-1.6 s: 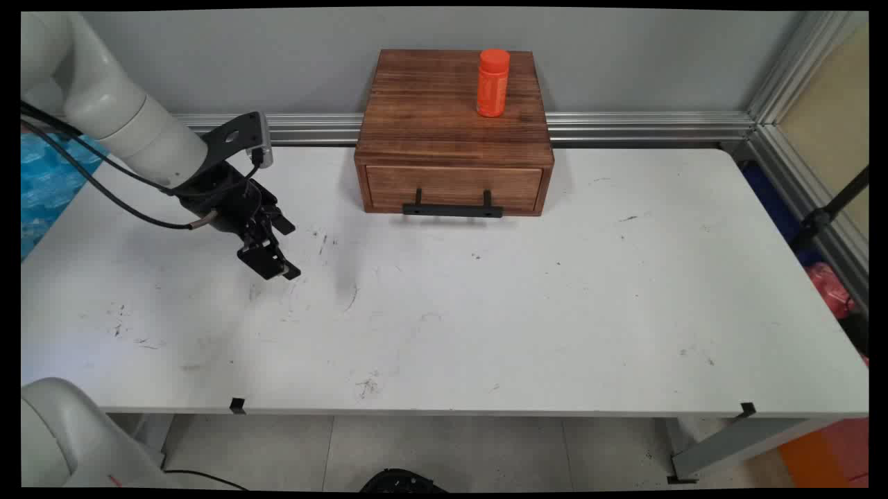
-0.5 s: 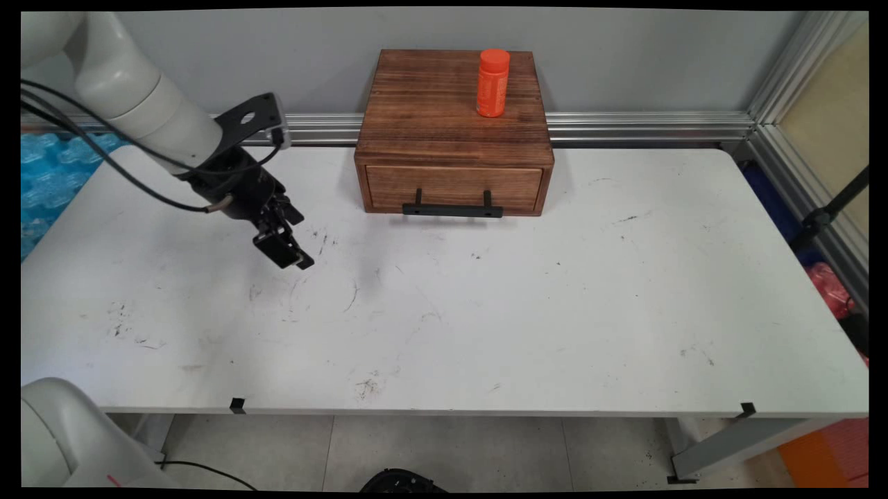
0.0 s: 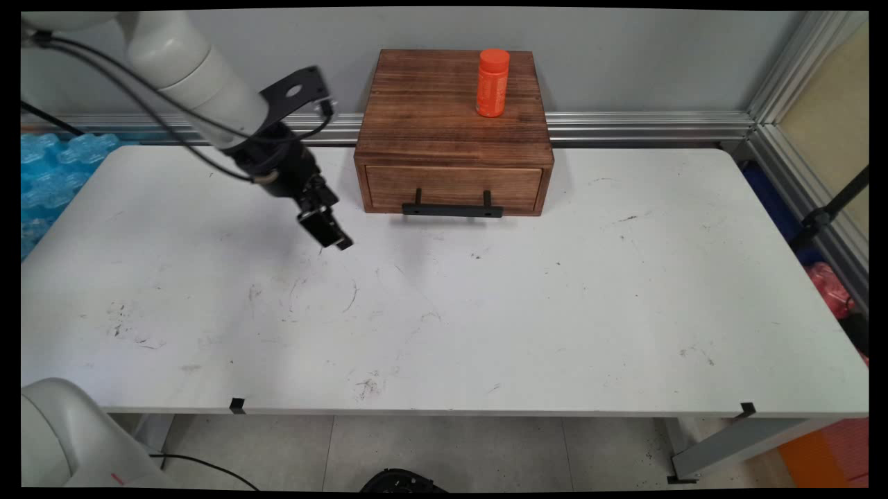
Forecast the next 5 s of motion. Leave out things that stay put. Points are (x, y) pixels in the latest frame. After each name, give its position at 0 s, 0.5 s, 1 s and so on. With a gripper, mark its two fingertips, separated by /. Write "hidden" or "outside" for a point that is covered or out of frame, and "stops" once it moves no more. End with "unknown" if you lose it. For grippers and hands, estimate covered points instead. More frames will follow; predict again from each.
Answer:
black gripper: (348, 245)/(336, 201) (379, 234)/(366, 189) (409, 223)/(396, 177) (428, 227)/(415, 180) (439, 234)/(428, 187) (444, 240)/(436, 192) (448, 241)/(443, 193) (449, 245)/(447, 198) (450, 253)/(447, 206) (452, 257)/(449, 210) (455, 266)/(451, 216)

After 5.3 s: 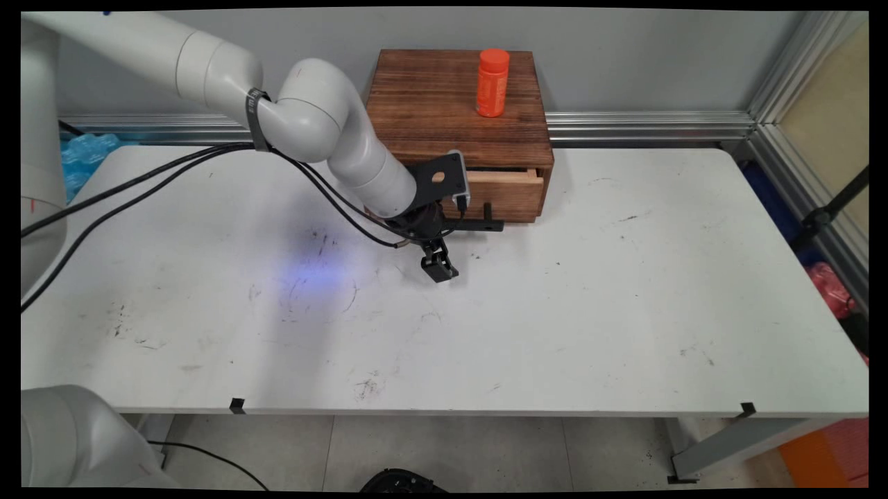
wooden drawer with black handle: (454, 159) (454, 167) (454, 175) (454, 178) (454, 181) (454, 185) (454, 189) (454, 199) (454, 211) (454, 225) (454, 236)
blue box: hidden (486, 170) (486, 177) (486, 181) (486, 184) (486, 188) (487, 192) (487, 203) (487, 216) (488, 231) (489, 241)
orange snack bag: hidden hidden (427, 171) (426, 174) (426, 177) (425, 181) (425, 185) (424, 195) (423, 208) (422, 222) (420, 233)
black gripper: (455, 274)/(450, 223) (458, 286)/(451, 235) (462, 294)/(454, 244) (464, 296)/(455, 247) (464, 300)/(454, 251) (463, 306)/(453, 256) (462, 311)/(452, 261) (461, 326)/(451, 275) (459, 345)/(447, 291) (451, 368)/(438, 311) (449, 386)/(437, 326)

